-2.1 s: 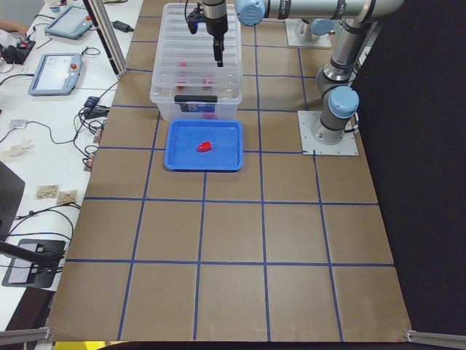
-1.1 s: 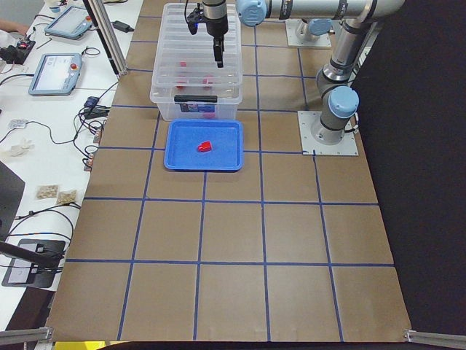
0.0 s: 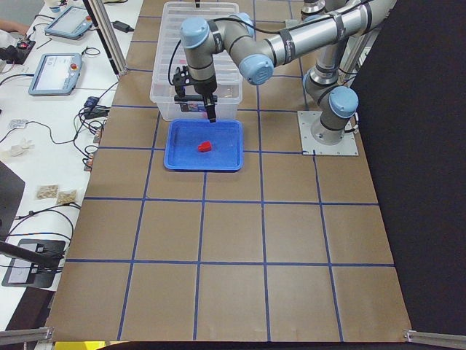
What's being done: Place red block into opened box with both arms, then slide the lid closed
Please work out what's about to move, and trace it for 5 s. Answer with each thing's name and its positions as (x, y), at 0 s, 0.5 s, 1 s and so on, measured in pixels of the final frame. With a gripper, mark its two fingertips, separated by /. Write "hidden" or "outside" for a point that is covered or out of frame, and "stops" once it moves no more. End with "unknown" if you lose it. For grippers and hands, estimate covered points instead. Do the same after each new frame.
red block: (205, 147) (205, 147) (205, 147) (205, 147) (205, 147) (205, 146) (199, 117) (194, 88) (192, 69) (198, 79) (204, 90)
clear plastic box lid: (197, 42) (198, 34) (198, 27) (198, 25) stops
robot's left gripper: (213, 121)/(209, 103) (208, 150)/(204, 132) (202, 148)/(199, 131) (203, 153)/(200, 136) (206, 155)/(203, 139) (205, 151)/(203, 145) (190, 139)/(189, 133) (183, 94)/(183, 88) (191, 71)/(192, 66) (201, 86)/(201, 82) (206, 96)/(206, 92)
robot's right gripper: (198, 7)/outside (198, 2)/outside outside outside outside outside outside outside outside stops

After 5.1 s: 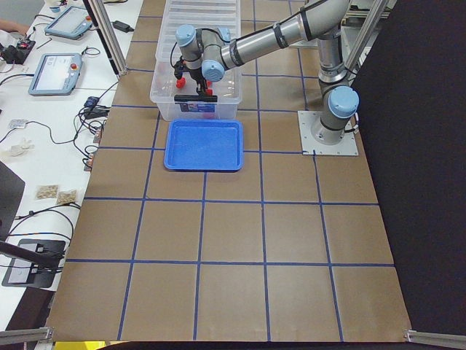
clear plastic box lid: (199, 23) (199, 23) (199, 23) (199, 23) (199, 23) (199, 23) (199, 23) (199, 26) (198, 28) (198, 32) (198, 42)
robot's left gripper: (206, 98)/(207, 93) (208, 102)/(208, 98) (208, 104)/(209, 100) (208, 106)/(209, 98) (204, 101)/(205, 87) (198, 78)/(200, 63) (204, 60)/(206, 45) (209, 68)/(210, 53) (215, 70)/(215, 55) stops
robot's right gripper: outside outside outside outside outside outside outside outside outside outside (206, 3)/outside

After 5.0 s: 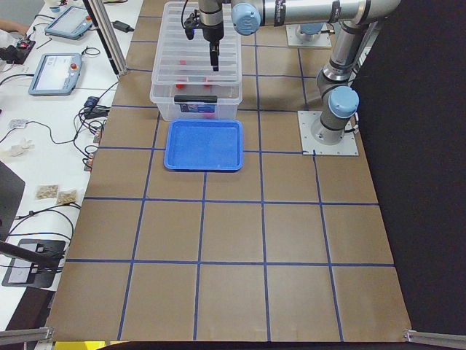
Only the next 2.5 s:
robot's right gripper: (206, 3)/outside (206, 7)/outside (206, 7)/outside (205, 6)/outside outside outside

